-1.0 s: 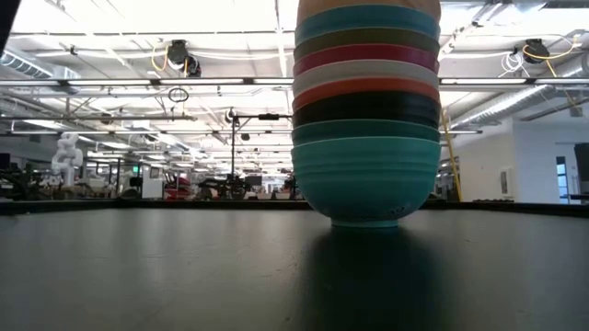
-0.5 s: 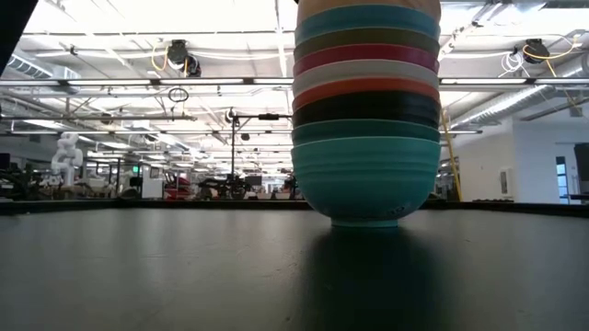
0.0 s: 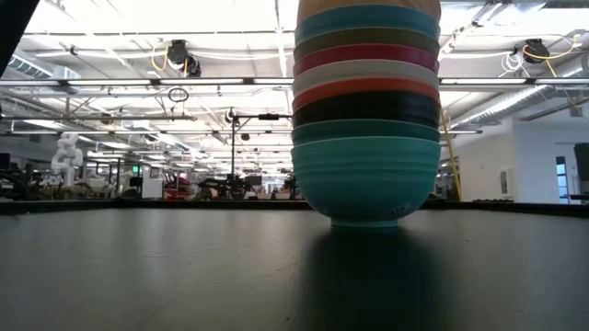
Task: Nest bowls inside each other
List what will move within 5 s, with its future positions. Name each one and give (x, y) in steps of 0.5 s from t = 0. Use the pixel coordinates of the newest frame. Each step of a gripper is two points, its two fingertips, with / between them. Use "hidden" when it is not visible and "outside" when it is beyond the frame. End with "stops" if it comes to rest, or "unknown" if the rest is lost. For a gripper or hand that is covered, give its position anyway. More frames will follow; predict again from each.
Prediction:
stack of colorful bowls: (366, 107) (366, 107) (375, 109) (383, 112) stops

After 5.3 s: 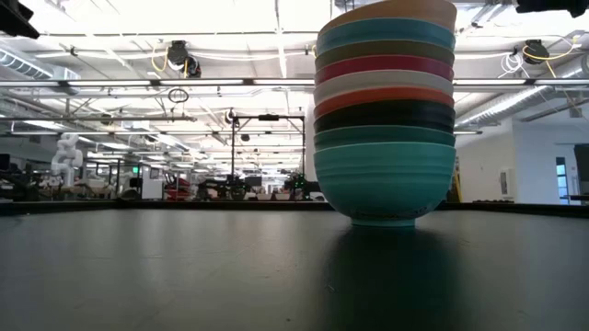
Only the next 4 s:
left gripper: (39, 36)/(31, 14) (6, 24)/(5, 9) outside outside outside outside (59, 57)/(73, 31) (104, 93)/(116, 67) (104, 114)/(116, 85)
right gripper: (516, 11)/(518, 4) (531, 20)/(533, 12) (526, 17)/(528, 15) (527, 36)/(529, 33) (529, 38)/(531, 35) (526, 40)/(528, 37) (522, 44)/(524, 41) stops

